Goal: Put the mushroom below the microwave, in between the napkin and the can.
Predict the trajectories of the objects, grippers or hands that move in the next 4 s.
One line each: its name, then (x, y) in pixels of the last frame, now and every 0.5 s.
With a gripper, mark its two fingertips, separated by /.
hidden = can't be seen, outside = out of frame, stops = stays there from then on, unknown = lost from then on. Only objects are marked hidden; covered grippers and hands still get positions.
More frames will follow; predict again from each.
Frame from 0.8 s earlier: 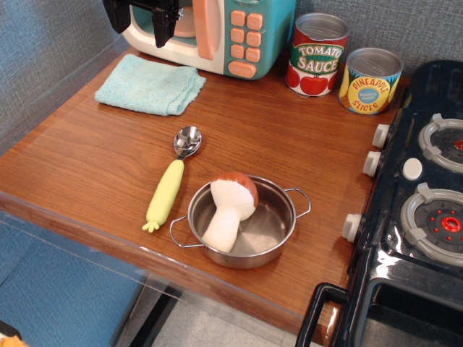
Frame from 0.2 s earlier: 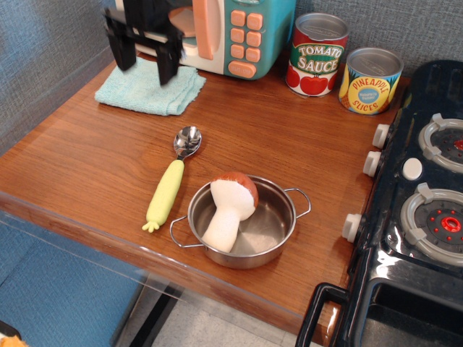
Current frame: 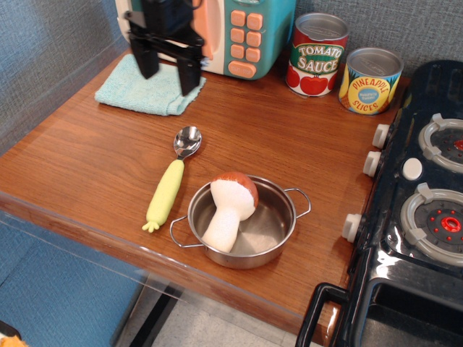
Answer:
white toy mushroom with brown cap: (231, 209) (231, 209) (231, 209) (231, 209) (233, 209) (239, 203) (245, 166) (267, 85) (260, 99)
black robot gripper: (149, 76)/(188, 93) (177, 105)/(213, 130) (190, 132)/(225, 162) (203, 158)/(236, 194) (214, 177)/(240, 206) (222, 174)/(235, 183) (224, 135)/(235, 142) (247, 61)/(259, 66) (256, 64)/(270, 72)

